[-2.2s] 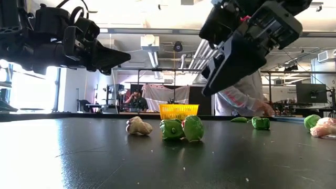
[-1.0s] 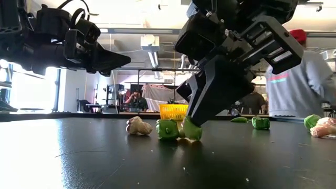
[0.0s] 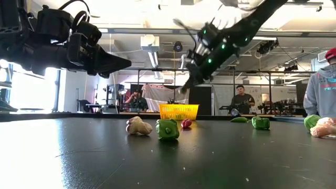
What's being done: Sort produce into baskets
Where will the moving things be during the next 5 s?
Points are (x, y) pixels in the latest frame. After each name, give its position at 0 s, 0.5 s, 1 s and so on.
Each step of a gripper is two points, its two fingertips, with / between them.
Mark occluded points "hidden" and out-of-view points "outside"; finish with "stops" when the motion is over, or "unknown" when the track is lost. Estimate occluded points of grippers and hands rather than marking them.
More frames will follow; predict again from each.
light green vegetable: (182, 90) (181, 111) (181, 116) stops
red chili pepper: (186, 123) (186, 123) (186, 123) (186, 123) (185, 123) (195, 113) (240, 75) hidden hidden hidden hidden
right gripper: (184, 91)/(181, 89) (185, 100)/(181, 100) (183, 98)/(180, 96) (185, 106)/(182, 104) (188, 117)/(184, 115) (202, 116)/(198, 114) (248, 77)/(242, 74) outside outside outside outside

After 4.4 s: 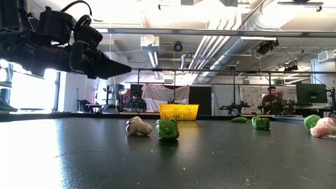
pale pink garlic bulb: (327, 124) (327, 124) (327, 124) (335, 123) (334, 124) (334, 124) (327, 125) (255, 102) (187, 87) (182, 100) hidden
right gripper: outside outside outside (306, 125)/(310, 122) (319, 110)/(327, 109) (330, 122)/(335, 121) (328, 122)/(335, 123) (253, 103)/(257, 102) (186, 89)/(189, 87) (182, 101)/(185, 100) (181, 99)/(186, 97)

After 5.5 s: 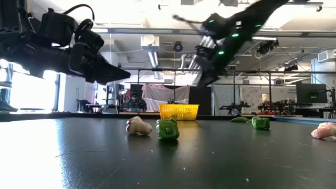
small green cucumber: (239, 120) (239, 120) (239, 120) (239, 120) (239, 120) (241, 117) (246, 109) (275, 68) hidden hidden hidden
left gripper: (130, 76)/(129, 74) (132, 88)/(131, 87) stops
right gripper: (197, 89)/(201, 88) (237, 111)/(239, 109) (238, 112)/(243, 109) (239, 112)/(247, 109) (239, 113)/(247, 110) (242, 113)/(247, 111) (249, 108)/(253, 107) (279, 72)/(285, 70) outside outside outside

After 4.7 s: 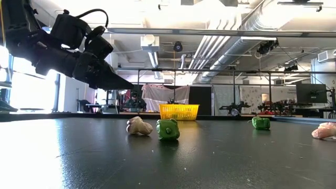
pinkish ginger root: (325, 131) (325, 131) (325, 131) (325, 131) (323, 130) (323, 130) (322, 130) (269, 111) (183, 81) (181, 101) hidden
left gripper: (133, 87)/(132, 86) (133, 87)/(132, 86) (133, 87)/(132, 86) (133, 87)/(132, 86) (133, 89)/(132, 87) (133, 89)/(132, 88) (133, 89)/(132, 88) (133, 89)/(132, 88) (133, 89)/(132, 88) (134, 89)/(133, 87) (140, 85)/(140, 84)
right gripper: outside outside outside (320, 124)/(327, 122) (316, 124)/(330, 126) (314, 124)/(334, 128) (317, 127)/(333, 133) (268, 112)/(277, 116) (183, 84)/(186, 82) (182, 101)/(185, 99) (178, 93)/(183, 92)

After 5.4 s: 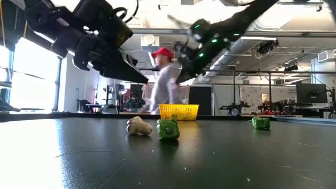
green bell pepper: (167, 129) (167, 129) (167, 129) (168, 129) (168, 126) (142, 104) (82, 62) (22, 19) hidden hidden hidden
left gripper: (146, 82)/(148, 80) (146, 82)/(157, 80) (146, 82)/(166, 81) (149, 104)/(177, 102) (157, 126)/(183, 121) (132, 115)/(157, 109) (73, 69)/(94, 63) (14, 22)/(31, 17) outside outside outside
right gripper: (176, 83)/(180, 81) (191, 75)/(193, 74) (205, 68)/(207, 66) (214, 63)/(215, 61) (214, 64)/(215, 62) (215, 66)/(216, 64) (216, 68)/(217, 66) stops

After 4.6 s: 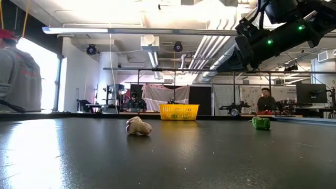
left gripper: outside outside outside outside outside (64, 35)/(69, 32) (96, 41)/(90, 47) (97, 43)/(91, 48) stops
right gripper: (217, 71)/(218, 69) (216, 71)/(217, 69) (217, 73)/(219, 70) (220, 65)/(219, 62) (255, 79)/(265, 74) (335, 111)/(335, 108) outside outside outside outside outside

